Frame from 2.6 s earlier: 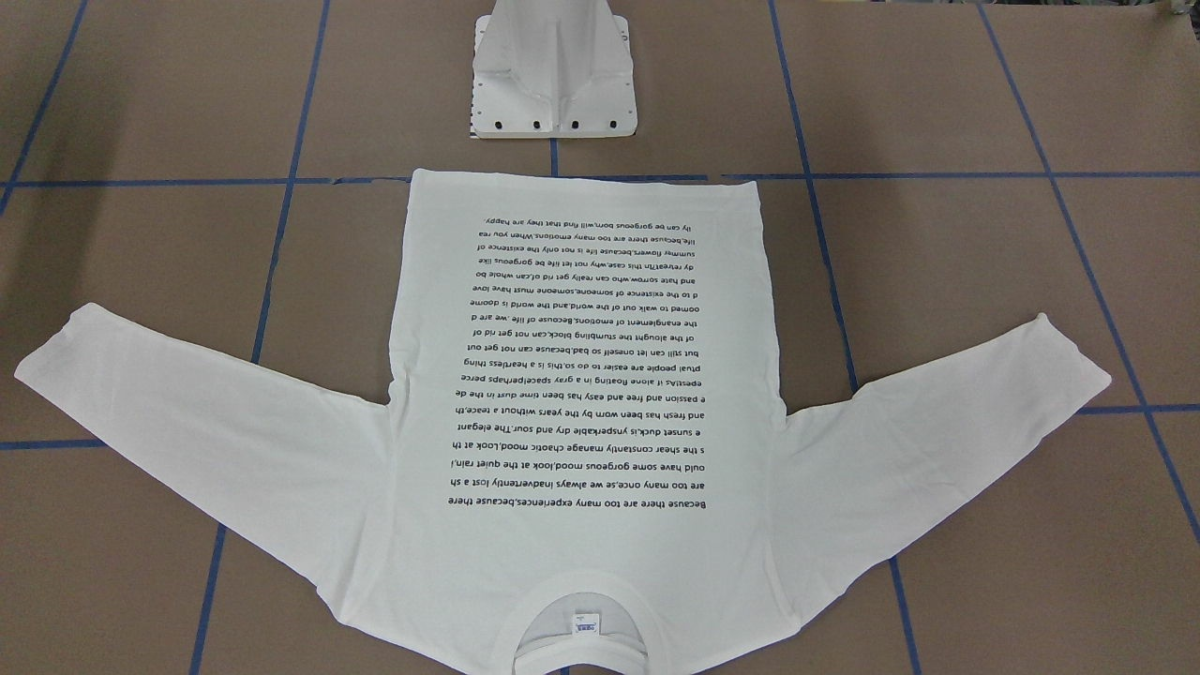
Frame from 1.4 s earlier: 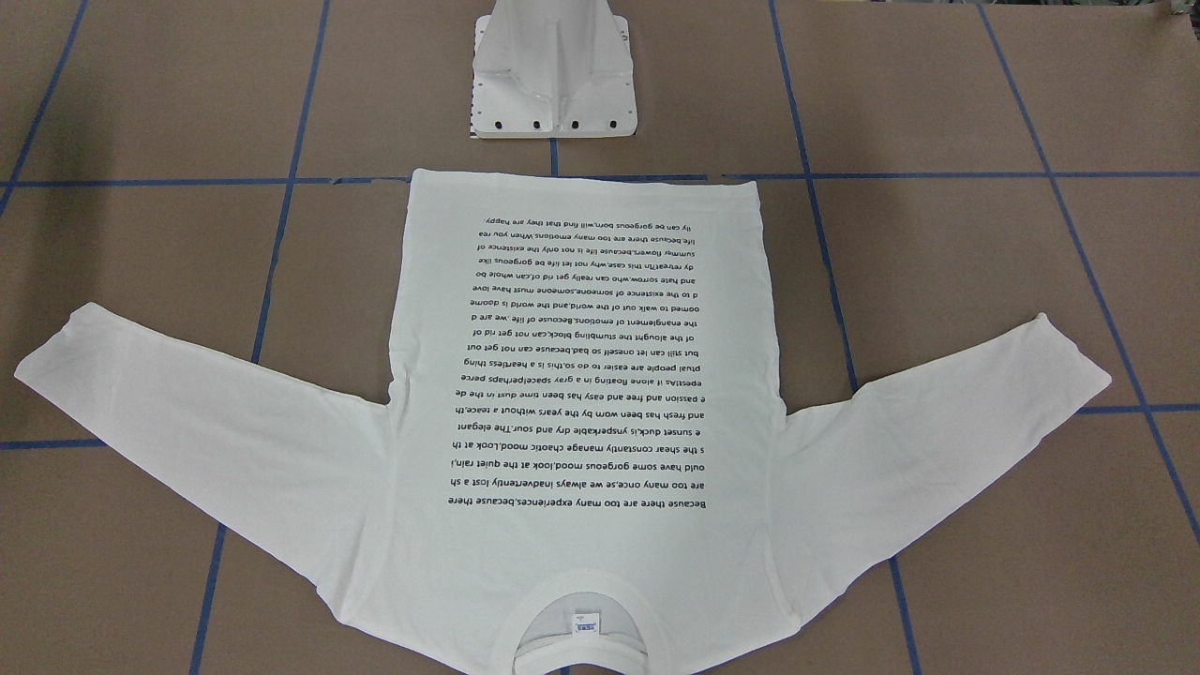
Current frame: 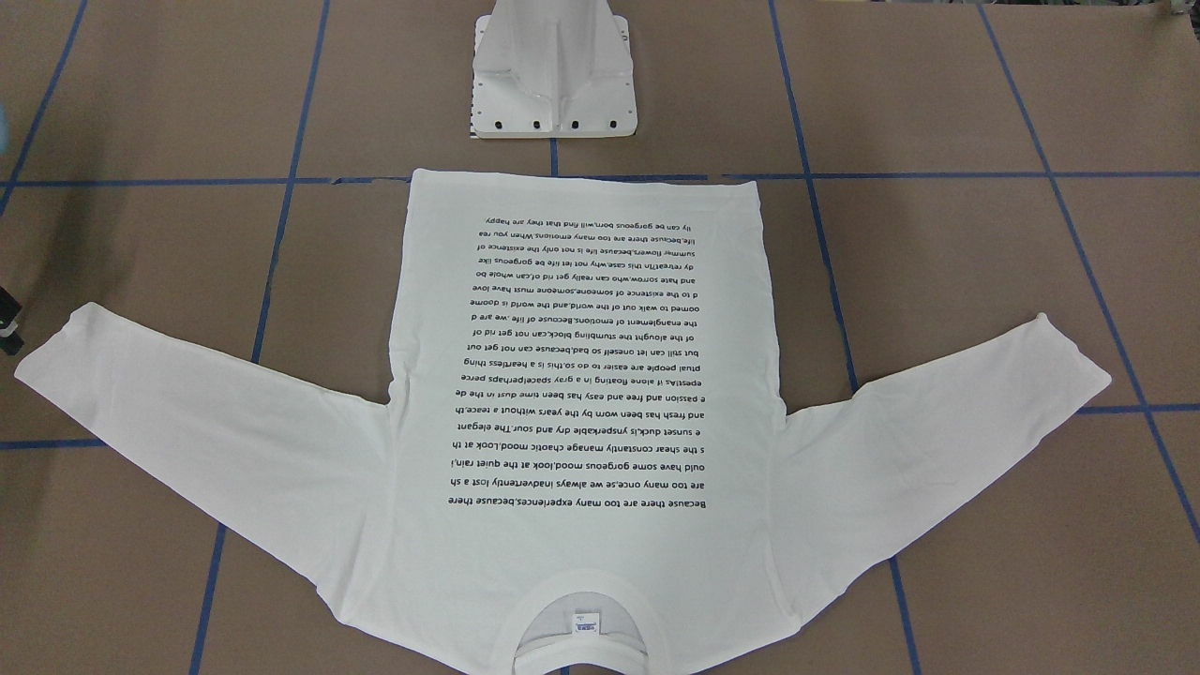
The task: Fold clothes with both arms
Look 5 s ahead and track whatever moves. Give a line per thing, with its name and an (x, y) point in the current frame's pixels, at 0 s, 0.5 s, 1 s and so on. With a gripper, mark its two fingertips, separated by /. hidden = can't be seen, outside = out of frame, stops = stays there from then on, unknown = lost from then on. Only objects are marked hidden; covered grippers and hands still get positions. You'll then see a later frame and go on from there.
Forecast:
robot's right gripper: (14, 351)/outside (34, 362)/outside (46, 366)/outside (55, 379)/outside (56, 382)/(5, 385) (56, 379)/(6, 382) (55, 377)/(6, 380) (52, 378)/(12, 380) (43, 375)/(39, 376) (35, 350)/(33, 350) (69, 315)/(67, 315)

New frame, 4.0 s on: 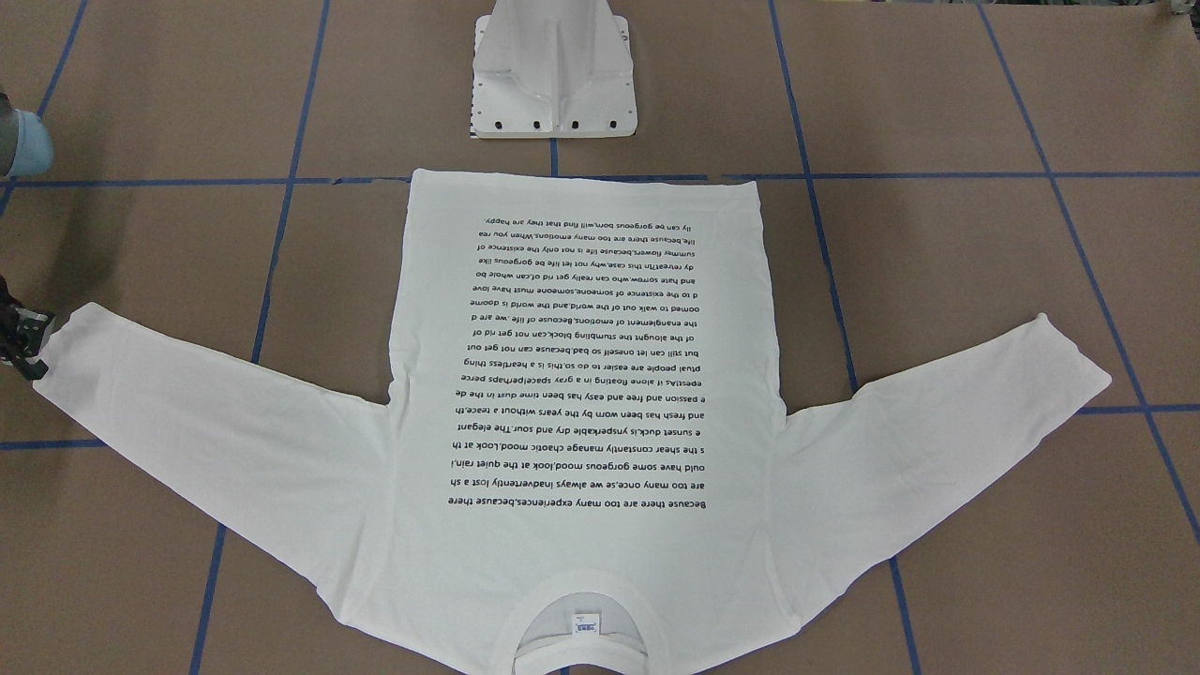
white printed long-sleeve shirt: (570, 443) (574, 441) (579, 440) (598, 439) (627, 439) (634, 439) stops
robot's left gripper: outside outside outside outside outside outside outside outside outside outside outside/(1152, 265)
robot's right gripper: (42, 377)/(37, 377) (36, 352)/(34, 352) (63, 316)/(61, 316) (217, 302)/(214, 302) (485, 339)/(483, 338) (690, 350)/(688, 349) (718, 355)/(716, 354) (738, 361)/(705, 354) (772, 353)/(688, 334) (651, 357)/(564, 336) (352, 311)/(257, 312)

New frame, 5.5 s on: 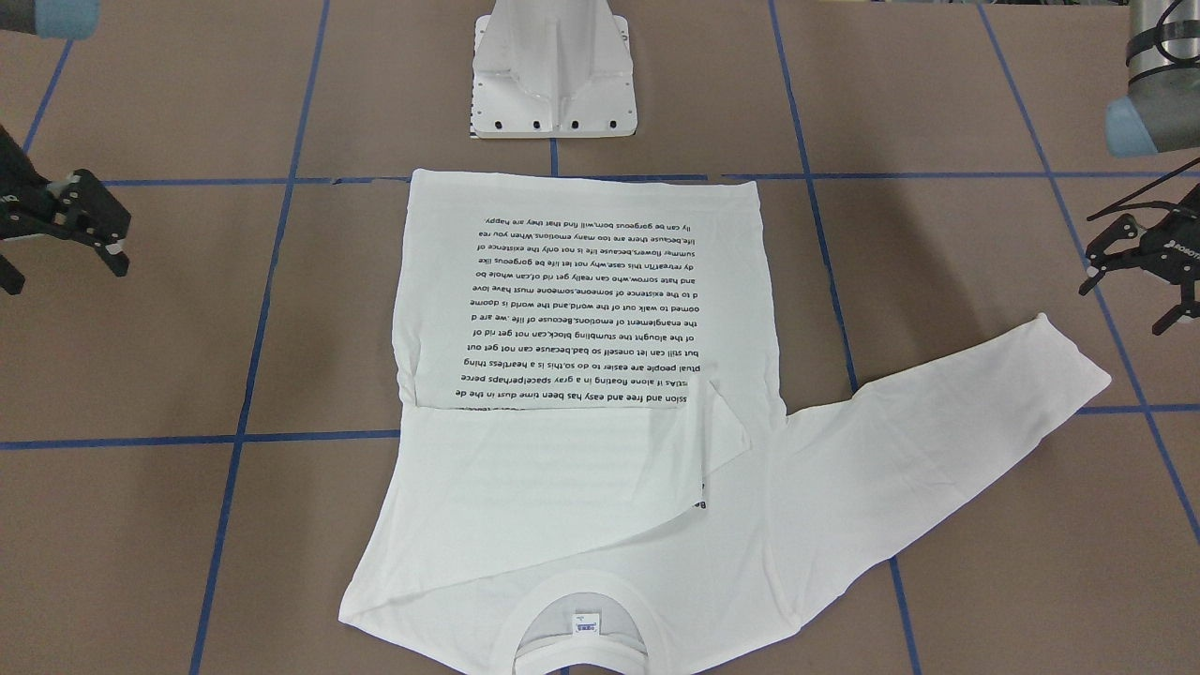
white printed long-sleeve shirt: (637, 439) (637, 439) (637, 439) (637, 439) (637, 439) (637, 439) (637, 439) (635, 440) (621, 439) (601, 437) (587, 434)
robot's left gripper: (1151, 331)/(1083, 294) (1107, 339)/(1044, 307) (1085, 338)/(1026, 305) (1068, 338)/(1020, 310) (1056, 335)/(1026, 318) (1054, 334)/(1026, 318) (1035, 331)/(1035, 331) (1053, 362)/(1051, 362) (1037, 402)/(1035, 401) (839, 398)/(838, 397) (595, 335)/(594, 334)
robot's right gripper: (122, 272)/(26, 288) (54, 254)/outside (48, 255)/outside (47, 258)/outside stops

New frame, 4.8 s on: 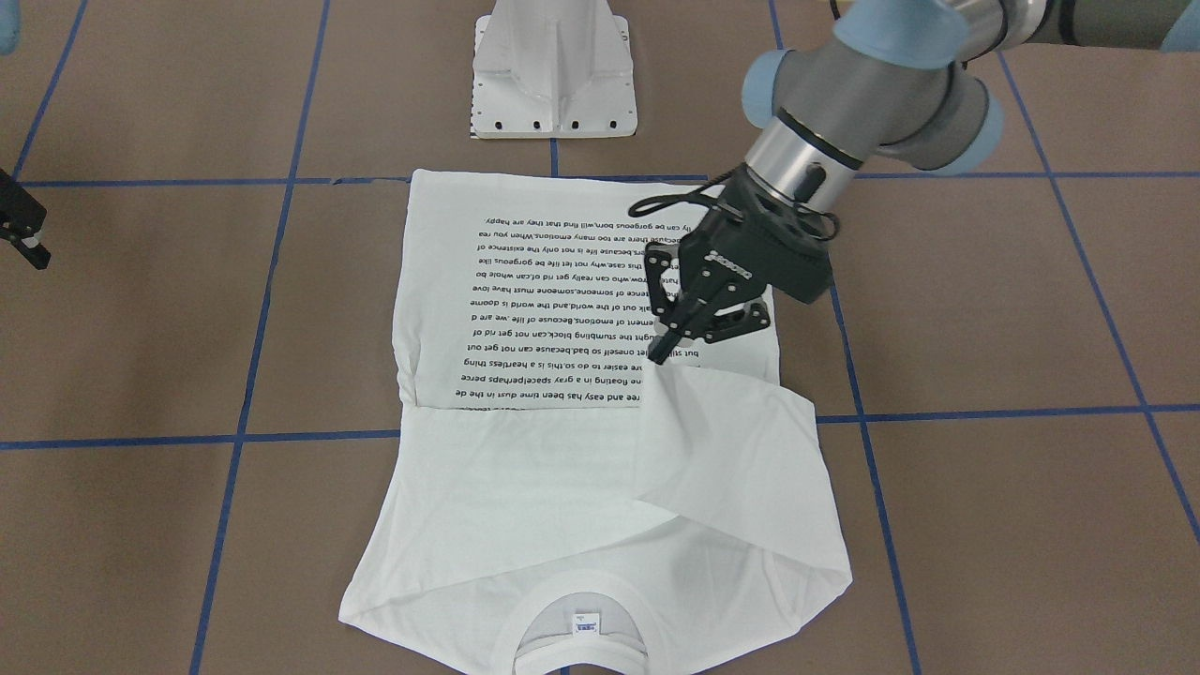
robot's left gripper: (663, 360)/(662, 359) (527, 302)/(526, 302) (496, 280)/(490, 277) (536, 263)/(476, 222) (688, 282)/(622, 235) (867, 315)/(799, 260) (901, 315)/(834, 259) stops
robot's right gripper: (43, 265)/outside (41, 265)/outside (42, 266)/outside (76, 281)/outside (272, 303)/(187, 309) (434, 324)/(355, 315) (517, 391)/(446, 371) (536, 399)/(472, 374) (531, 403)/(468, 376) (507, 390)/(446, 363) (448, 366)/(386, 342)

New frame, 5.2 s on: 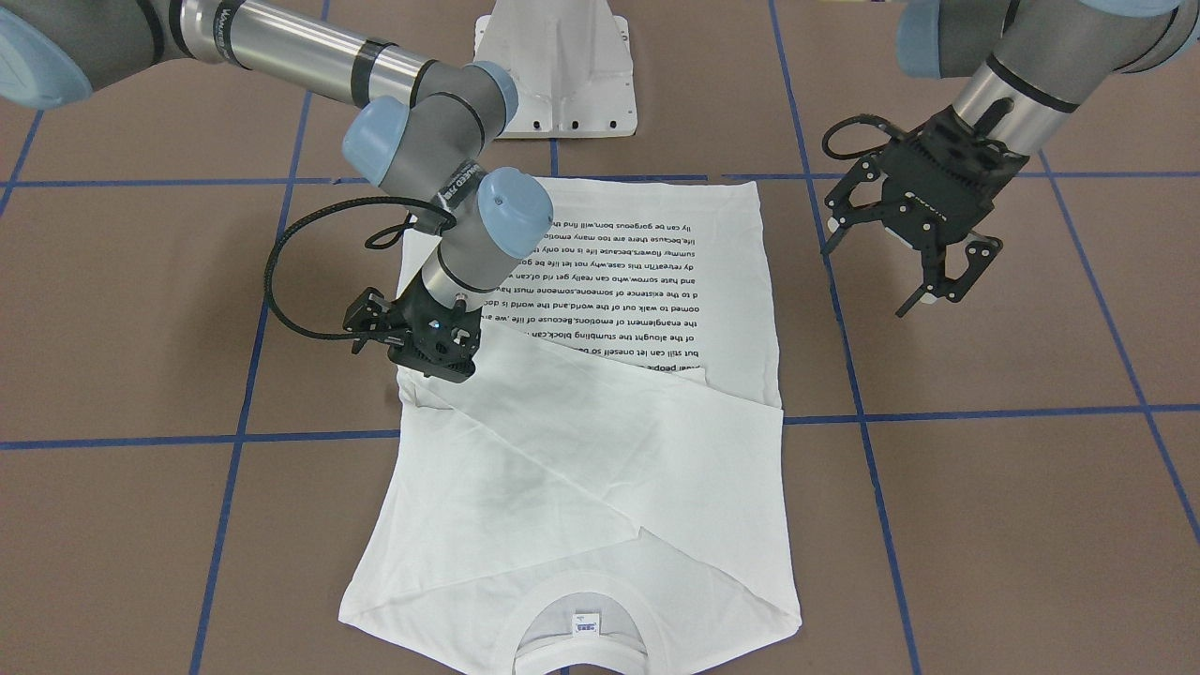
robot's left gripper: (897, 311)/(828, 256) (889, 302)/(817, 251) (831, 260)/(760, 223) (771, 224)/(709, 202) (760, 211)/(706, 199) (774, 210)/(721, 201) (765, 197)/(714, 188) (759, 198)/(717, 190) (747, 199)/(726, 195) (729, 192)/(728, 192) (712, 177)/(711, 177)
robot's right gripper: (425, 371)/(360, 349) (427, 345)/(352, 333) (459, 215)/(384, 209) (477, 150)/(412, 145) (453, 152)/(395, 151) (446, 156)/(389, 157) (445, 160)/(388, 160) (445, 161)/(388, 161) (444, 163)/(388, 163) (444, 170)/(388, 170) (443, 176)/(393, 173)

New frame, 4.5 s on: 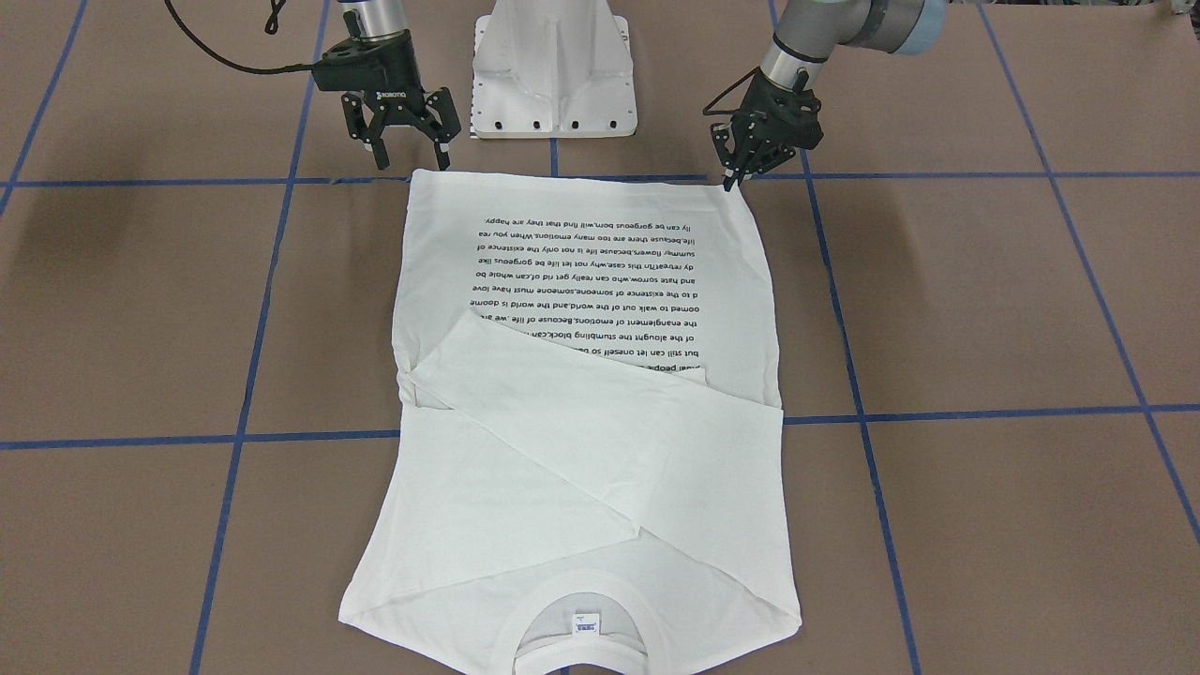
white printed long-sleeve shirt: (581, 429) (581, 429) (580, 429) (579, 429) (579, 429) (579, 429) (579, 429) (579, 429) (579, 429) (575, 406) (569, 357)
robot's left gripper: (728, 191)/(727, 191) (711, 176)/(710, 176) (706, 170)/(705, 170) (706, 170)/(705, 169) (706, 170)/(705, 169) (705, 168)/(704, 167) (705, 166)/(704, 166) (705, 165)/(704, 165) (704, 165)/(703, 165) (701, 145)/(700, 145) (713, 46)/(711, 45)
robot's right gripper: (444, 171)/(388, 170) (443, 176)/(394, 173) (440, 176)/(399, 174) (439, 177)/(399, 176) (438, 178)/(402, 177) (435, 182)/(401, 181) (436, 183)/(404, 182) (436, 182)/(409, 182) (424, 184)/(420, 184) (415, 157)/(413, 157) (353, 65)/(350, 64)

